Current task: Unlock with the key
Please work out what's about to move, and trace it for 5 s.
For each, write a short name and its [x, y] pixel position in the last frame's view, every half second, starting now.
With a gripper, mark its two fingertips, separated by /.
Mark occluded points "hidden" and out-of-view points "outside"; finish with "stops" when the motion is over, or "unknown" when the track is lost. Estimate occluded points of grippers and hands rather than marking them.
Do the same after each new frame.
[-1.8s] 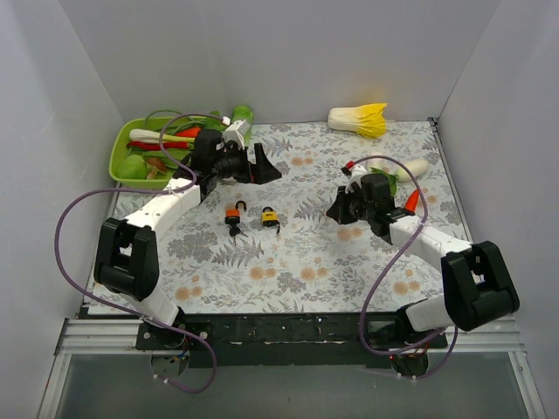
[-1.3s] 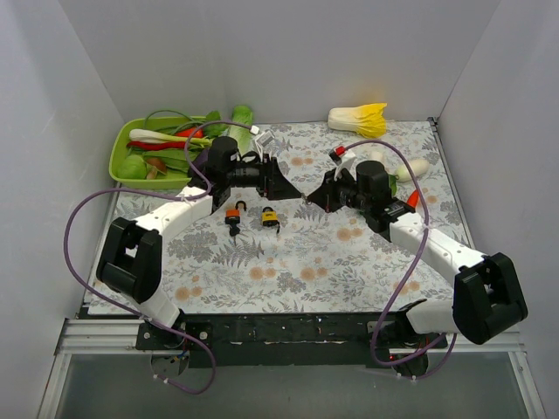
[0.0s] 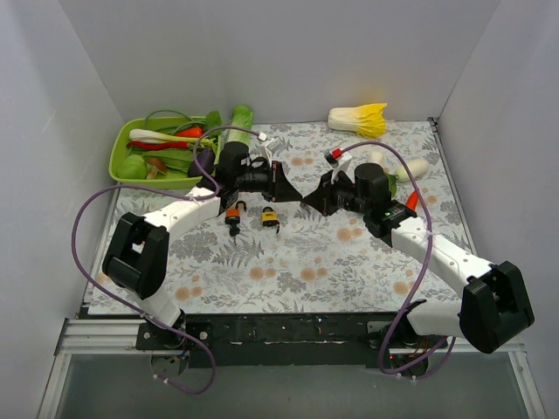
small silver keys on a ring: [303, 203] [301, 213] [300, 220] [299, 223] [299, 223] [298, 224] [307, 215] [315, 216] [317, 220] [311, 228] [302, 237]
yellow padlock: [270, 217] [270, 217] [270, 217] [270, 217] [270, 217] [270, 217] [270, 217] [270, 217] [270, 217] [277, 217] [287, 217]
robot's left gripper: [303, 198]/[303, 198] [302, 202]/[302, 202] [301, 211]/[301, 211] [301, 213]/[301, 213] [301, 213]/[301, 213] [299, 203]/[303, 211] [260, 178]/[280, 176] [257, 213]/[282, 207] [262, 218]/[281, 215] [264, 220]/[275, 219] [281, 218]/[292, 215]
robot's right gripper: [303, 199]/[303, 199] [305, 198]/[316, 191] [305, 218]/[310, 207] [299, 224]/[302, 216] [298, 220]/[298, 219] [297, 220]/[297, 220] [306, 214]/[306, 214] [316, 214]/[316, 214] [317, 221]/[317, 221] [318, 221]/[318, 221] [305, 234]/[305, 234]

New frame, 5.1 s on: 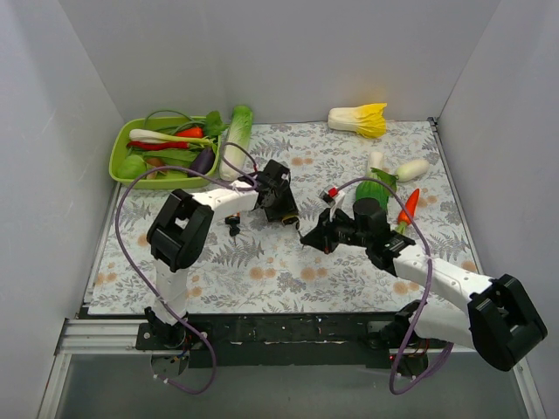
small silver keys on a ring: [301, 238] [304, 237] [309, 232] [311, 227] [311, 225] [310, 224] [310, 223] [311, 221] [313, 218] [317, 216] [318, 213]
yellow padlock: [288, 217] [297, 214] [302, 211] [305, 210] [307, 210] [307, 209] [308, 208] [310, 206] [312, 204] [315, 201] [316, 200]
robot's left gripper: [287, 218]/[297, 214] [300, 213]/[307, 205] [301, 209]/[310, 202] [303, 211]/[312, 205] [303, 210]/[312, 205] [303, 209]/[312, 204] [304, 209]/[313, 204] [306, 207]/[315, 202] [308, 203]/[318, 198] stops
robot's right gripper: [302, 239]/[302, 239] [301, 243]/[301, 243] [309, 232]/[309, 232] [309, 225]/[309, 225] [311, 223]/[311, 223] [310, 222]/[310, 222] [308, 222]/[308, 222] [311, 220]/[311, 220] [313, 215]/[313, 215] [317, 210]/[317, 210] [320, 208]/[320, 208]

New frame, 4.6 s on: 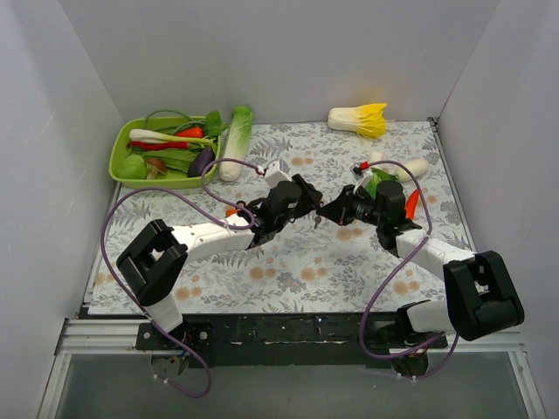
small silver keys on a ring: [318, 216] [319, 213] [320, 213] [319, 211] [319, 211] [317, 212] [316, 217] [312, 221] [307, 222] stops
yellow padlock: [315, 200] [317, 200] [317, 200] [316, 199] [315, 200] [314, 202] [311, 206] [306, 209] [303, 210] stops
robot's left gripper: [311, 201]/[321, 196] [312, 202]/[321, 197] [314, 202]/[322, 195] [313, 201]/[320, 194] [314, 202]/[321, 195] [312, 203]/[319, 196] [311, 207]/[317, 200] [304, 210]/[311, 203] [302, 212]/[308, 204] stops
robot's right gripper: [318, 208]/[318, 208] [320, 209]/[320, 209] [321, 207]/[321, 207] [320, 205]/[320, 205] [319, 206]/[319, 206] [317, 207]/[317, 207] [317, 212]/[318, 212] [318, 220]/[326, 217] [313, 219]/[323, 216] [303, 215]/[314, 212] [310, 213]/[314, 212]

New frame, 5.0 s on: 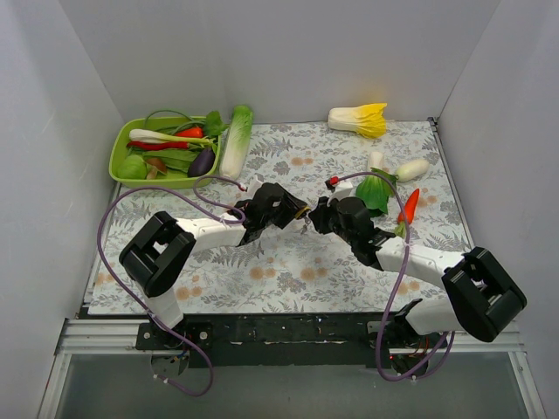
robot's right gripper: [310, 213]/[314, 212] [314, 211]/[314, 211] [312, 213]/[312, 213] [303, 218]/[312, 210] [300, 233]/[308, 227] [296, 231]/[304, 226] [300, 228]/[309, 224] [300, 228]/[309, 224] [303, 224]/[309, 221] stops

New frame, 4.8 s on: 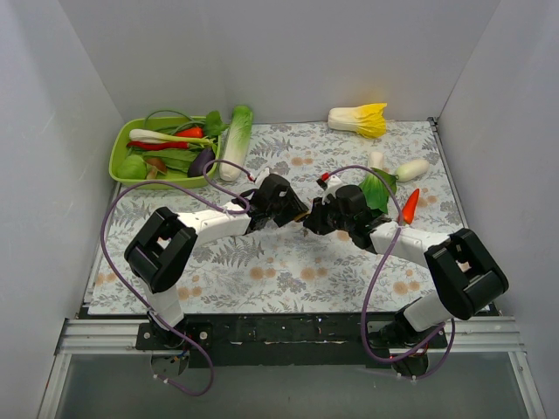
small silver keys on a ring: [306, 226] [307, 226] [313, 227] [318, 226] [319, 226] [320, 225] [320, 221] [321, 214] [324, 210] [329, 204] [328, 206]
yellow padlock: [300, 214] [301, 215] [309, 215] [315, 215] [317, 215] [319, 215] [319, 210] [320, 202] [321, 195] [327, 191] [326, 194]
robot's left gripper: [298, 216]/[307, 210] [300, 216]/[309, 211] [308, 218]/[317, 213] [312, 215]/[321, 212] [313, 218]/[322, 213] [314, 217]/[323, 213] [315, 213]/[324, 209] [316, 204]/[325, 201] [320, 199]/[329, 197] [323, 194]/[332, 192] [318, 197]/[329, 193]
robot's right gripper: [304, 223]/[307, 222] [306, 223]/[306, 223] [314, 224]/[314, 224] [318, 221]/[318, 221] [319, 222]/[319, 222] [320, 220]/[320, 220] [321, 215]/[321, 215] [321, 208]/[321, 208] [324, 204]/[324, 204] stops

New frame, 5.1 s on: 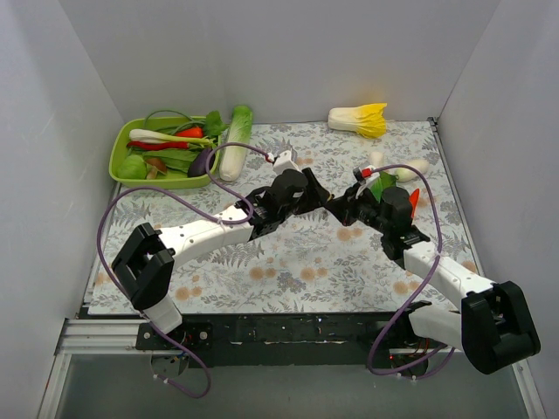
small silver keys on a ring: [328, 207] [328, 209] [327, 211] [329, 216] [330, 224] [329, 233] stops
yellow padlock: [325, 196] [325, 199] [325, 200] [327, 205] [326, 214] [322, 224] [319, 230] stops
robot's left gripper: [318, 199]/[329, 196] [317, 204]/[328, 200] [318, 204]/[329, 201] [319, 207]/[330, 205] [327, 215]/[337, 213] [323, 228]/[332, 225] [318, 235]/[326, 230] stops
robot's right gripper: [325, 202]/[326, 202] [325, 205]/[327, 203] [324, 207]/[324, 207] [325, 210]/[325, 210] [335, 217]/[335, 217] [332, 230]/[332, 230] [327, 235]/[329, 234] [325, 219]/[331, 216] [326, 235]/[336, 231] [328, 241]/[335, 238] [326, 241]/[332, 238]

